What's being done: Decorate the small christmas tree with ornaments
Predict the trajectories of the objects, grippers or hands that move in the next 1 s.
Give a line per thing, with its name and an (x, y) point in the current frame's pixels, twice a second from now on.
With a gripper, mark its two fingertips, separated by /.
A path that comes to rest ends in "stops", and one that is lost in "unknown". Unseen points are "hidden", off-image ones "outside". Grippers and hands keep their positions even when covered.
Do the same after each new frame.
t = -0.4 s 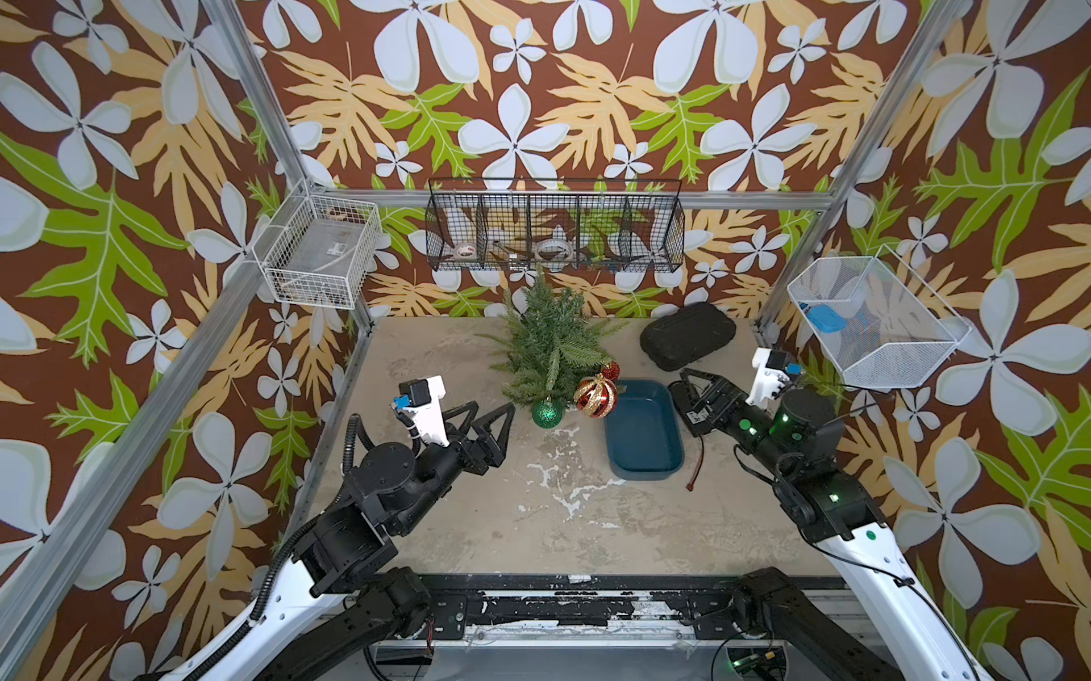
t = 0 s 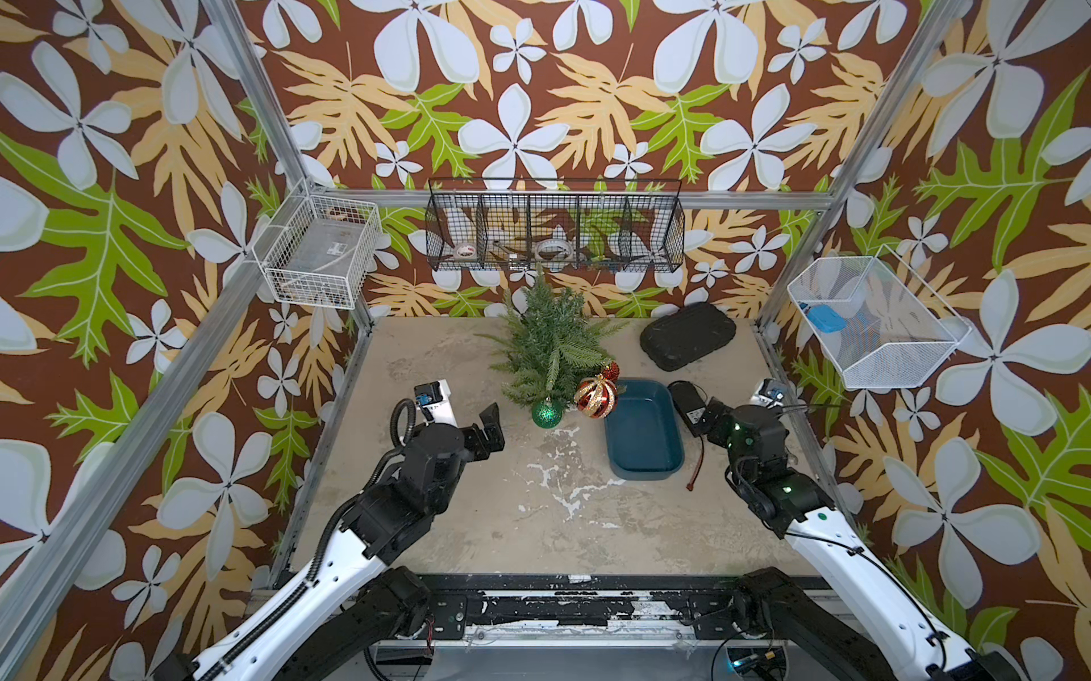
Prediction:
robot's left gripper: (449, 415)/(495, 407) (391, 432)/(435, 419) (403, 425)/(446, 417)
robot's right gripper: (713, 400)/(760, 419) (716, 429)/(762, 442) (710, 421)/(755, 430)

